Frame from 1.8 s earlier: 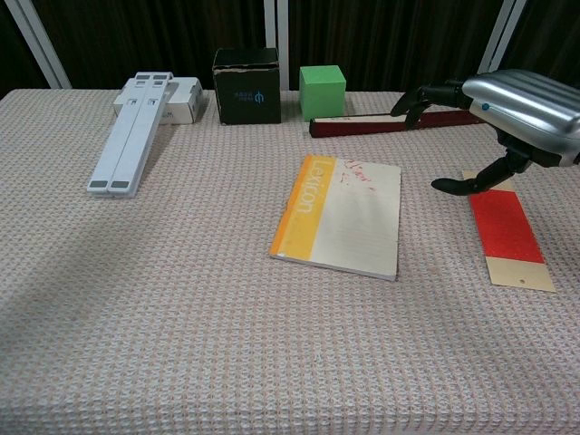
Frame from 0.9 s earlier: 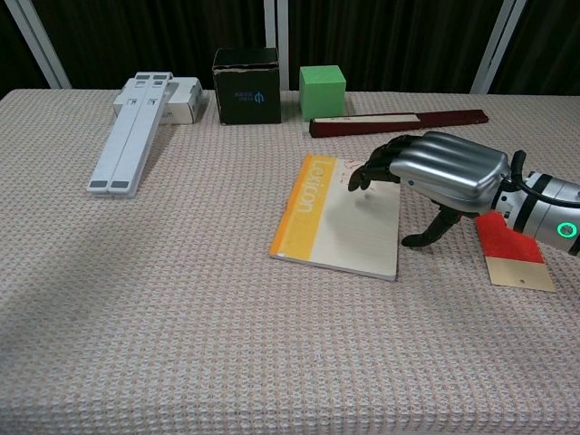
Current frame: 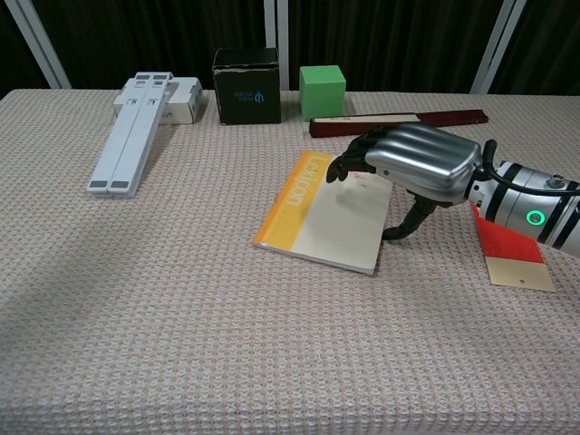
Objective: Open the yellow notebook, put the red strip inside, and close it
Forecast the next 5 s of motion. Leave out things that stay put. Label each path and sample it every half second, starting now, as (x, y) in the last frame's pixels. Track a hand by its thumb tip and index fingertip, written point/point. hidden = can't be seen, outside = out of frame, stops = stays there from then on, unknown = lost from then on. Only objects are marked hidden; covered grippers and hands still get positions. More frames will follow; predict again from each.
yellow and cream notebook: (327, 209) (324, 206) (316, 199) (306, 194) (301, 192) (298, 192) (292, 189) (290, 187) (310, 203) (369, 229) (375, 234)
five-fingered robot hand: (382, 235)/(328, 181) (378, 228)/(327, 173) (363, 215)/(323, 166) (341, 198)/(322, 172) (334, 200)/(325, 189) (335, 212)/(325, 201) (328, 215)/(306, 187) (320, 200)/(310, 186) (340, 198)/(336, 193) (403, 196)/(397, 193) (355, 190)/(347, 189)

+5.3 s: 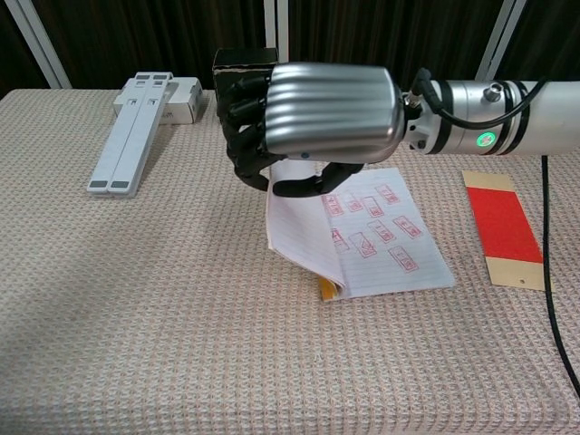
yellow and cream notebook: (352, 230) (318, 232) (310, 233) stops
red strip with tan ends: (505, 228) (505, 228) (505, 228) (505, 228) (505, 228) (505, 228) (504, 228) (501, 225) (491, 208) (410, 202) (354, 215)
five-fingered robot hand: (275, 188)/(267, 188) (223, 215)/(178, 195) (263, 195)/(166, 134) (438, 163)/(367, 99) (543, 210)/(485, 171) (539, 250)/(468, 214) (539, 248)/(471, 221) (533, 243)/(465, 222) (521, 226)/(459, 205) (437, 214)/(378, 201) (381, 224)/(323, 215)

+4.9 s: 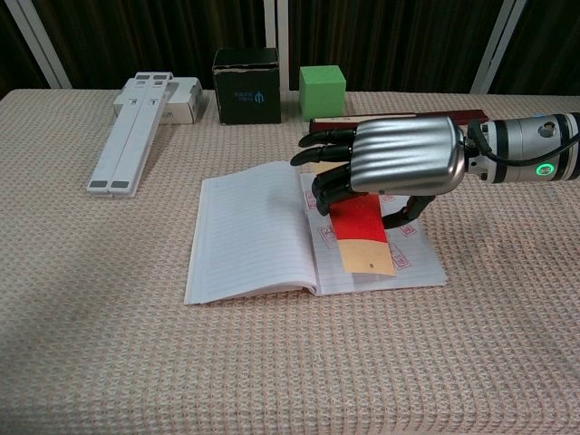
red strip with tan ends: (354, 214) (351, 220) (349, 224) (343, 230) (341, 230) (334, 230) (328, 232) stops
five-fingered robot hand: (382, 223)/(324, 214) (377, 228)/(320, 219) (379, 231)/(311, 219) (378, 227)/(300, 207) (379, 214)/(293, 179) (361, 221)/(270, 174) (354, 224)/(262, 177) (367, 212)/(270, 158) (367, 243)/(259, 181) (362, 290)/(248, 231) (348, 305)/(235, 252)

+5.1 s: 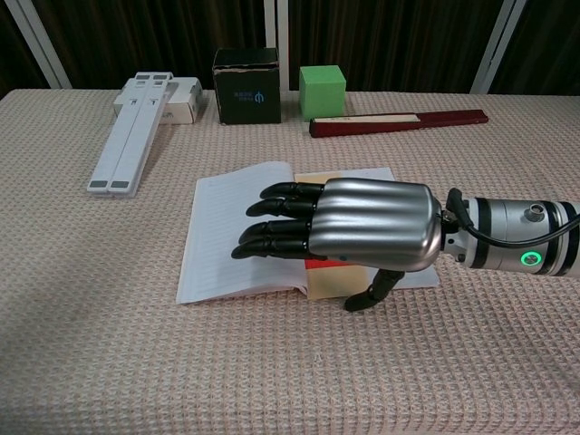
yellow and cream notebook: (303, 233) (302, 233) (302, 232) (302, 232) (302, 232) (300, 230) (299, 228) (299, 225) (299, 220) (304, 209) (311, 199)
red strip with tan ends: (330, 235) (329, 233) (328, 231) (328, 231) (328, 231) (327, 230) (325, 228) (323, 227) (322, 223) (324, 217) (330, 208)
five-fingered robot hand: (345, 306)/(232, 255) (341, 302)/(227, 251) (342, 294)/(230, 240) (336, 274)/(233, 208) (279, 299)/(167, 238) (246, 297)/(143, 244) (233, 292)/(145, 249) (232, 289)/(148, 245) (225, 268)/(148, 225) (233, 239)/(160, 195) (248, 221)/(173, 164)

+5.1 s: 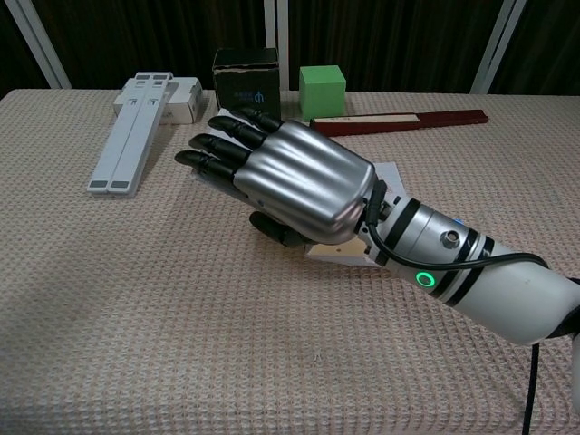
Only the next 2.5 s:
yellow and cream notebook: (313, 198) (326, 196) (350, 206) (355, 212) stops
five-fingered robot hand: (251, 217)/(176, 158) (242, 208)/(161, 136) (286, 196)/(207, 118) (398, 162)/(335, 81) (524, 122)/(480, 38) outside

